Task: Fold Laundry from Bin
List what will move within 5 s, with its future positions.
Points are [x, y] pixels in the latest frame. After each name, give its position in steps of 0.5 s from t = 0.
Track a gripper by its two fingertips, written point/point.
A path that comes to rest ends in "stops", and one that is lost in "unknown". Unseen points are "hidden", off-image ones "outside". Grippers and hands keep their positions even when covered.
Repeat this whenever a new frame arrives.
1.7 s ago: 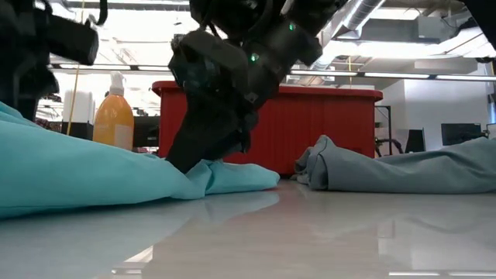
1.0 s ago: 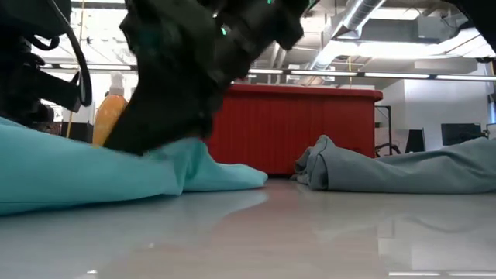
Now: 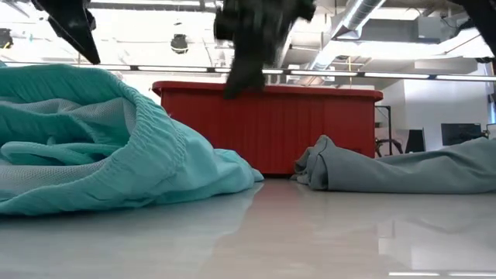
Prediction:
turquoise shorts: [105, 147] [105, 147] [136, 150] [189, 156] [207, 159] [182, 161] [172, 166] stops
left gripper: [95, 64]/[99, 63] [35, 101]/[45, 101] outside outside outside [7, 133]/[15, 133] [4, 145]/[12, 145] [13, 147]/[21, 147] [102, 107]/[116, 105] [163, 115]/[181, 112] [191, 138]/[208, 134]
right gripper: [226, 96]/[234, 98] [119, 84]/[136, 92] [108, 104]/[126, 112] [162, 146]/[176, 151] [197, 167]/[208, 171] [203, 160]/[215, 164] [208, 153]/[220, 156] [186, 105]/[202, 115] [206, 124]/[221, 129] [223, 150]/[237, 154] [245, 168]/[257, 172]

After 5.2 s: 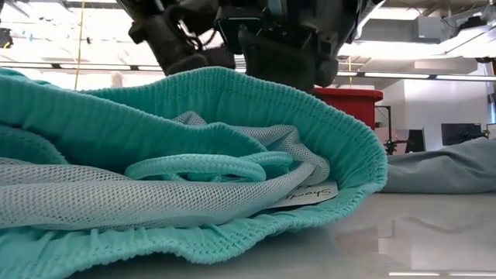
turquoise shorts: [174, 164] [176, 164] [177, 164] [174, 169] [174, 167] [174, 167] [174, 167] [174, 167] [174, 167] [177, 168] [183, 170]
left gripper: [198, 147]/[213, 143] [188, 153]/[201, 149] [178, 159]/[190, 155] [178, 155]/[186, 155] [186, 136]/[198, 133] [124, 72]/[133, 70] [87, 33]/[95, 32] outside outside outside outside
right gripper: [256, 174]/[267, 178] [260, 172]/[271, 176] [263, 170]/[275, 174] [265, 167]/[275, 170] [252, 132]/[263, 136] [307, 83]/[360, 53] [349, 63]/[431, 29] [374, 85]/[463, 93] [380, 154]/[478, 187] [404, 152]/[490, 184] [439, 146]/[494, 182]

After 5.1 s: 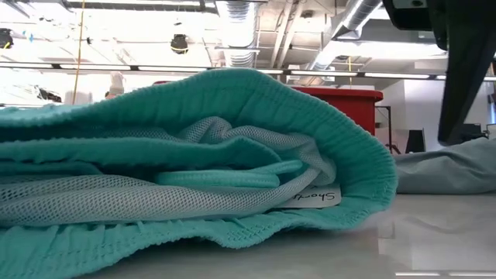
turquoise shorts: [184, 170] [171, 167] [143, 151] [135, 151] [135, 151] [144, 146] [169, 120] [152, 124] [109, 147] [104, 153] [107, 156]
right gripper: [443, 144]/[494, 182] [390, 149]/[494, 182] [316, 136]/[359, 178] [265, 136]/[300, 208] [257, 147]/[274, 203] [275, 163]/[271, 181] outside outside [162, 128]/[171, 129] [166, 132]/[175, 134] [170, 137]/[180, 140]

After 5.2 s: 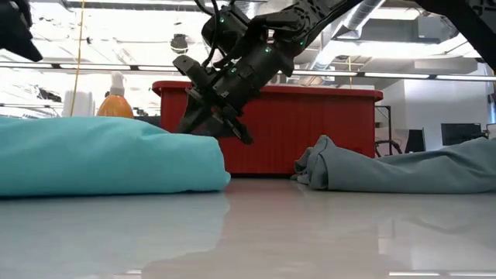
left gripper: [36, 61]/[42, 58] [57, 91]/[63, 87] [86, 103]/[92, 100] [84, 100]/[98, 101] [93, 113]/[105, 111] [72, 122]/[90, 120] [48, 79]/[63, 80] [30, 79]/[41, 80] [15, 107]/[23, 108] [0, 136]/[4, 136] [0, 163]/[6, 167]
right gripper: [172, 139]/[182, 143] [175, 125]/[195, 136] [207, 50]/[228, 67] [171, 99]/[196, 116] [161, 138]/[184, 147] [172, 149]/[188, 154] [181, 156]/[192, 161] [183, 156]/[195, 163] [180, 152]/[196, 161] [177, 147]/[198, 159] [171, 159]/[190, 174]

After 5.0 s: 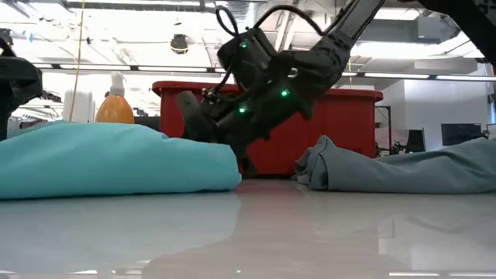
turquoise shorts: [116, 160] [120, 157] [194, 56] [339, 57] [386, 105] [404, 127] [403, 131] [403, 133] [403, 136] [403, 140] [401, 136]
left gripper: [0, 163]/[6, 167] [4, 159]/[12, 174] [85, 50]/[81, 74] [283, 36]/[275, 50] [327, 92]/[321, 100] [344, 114]/[336, 124] [340, 106]/[328, 120] [320, 64]/[306, 76] [298, 17]/[285, 28] outside outside
right gripper: [171, 159]/[190, 174] [174, 155]/[186, 170] [217, 50]/[225, 62] [364, 50]/[372, 58] [403, 100]/[414, 105] [410, 110]/[423, 114] [388, 84]/[400, 90] [361, 82]/[374, 91] [361, 124]/[376, 130] [368, 133]/[379, 139] [346, 99]/[354, 108]

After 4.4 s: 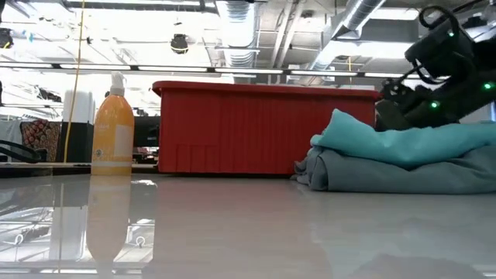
right gripper: [372, 139]/[384, 146] [350, 106]/[359, 114] [328, 72]/[335, 83] [312, 78]/[319, 93] [284, 42]/[288, 55] [279, 84]/[285, 91] [277, 104]/[285, 108] [275, 109]/[283, 112] [275, 109]/[283, 112] [269, 102]/[277, 107] [249, 104]/[257, 108]

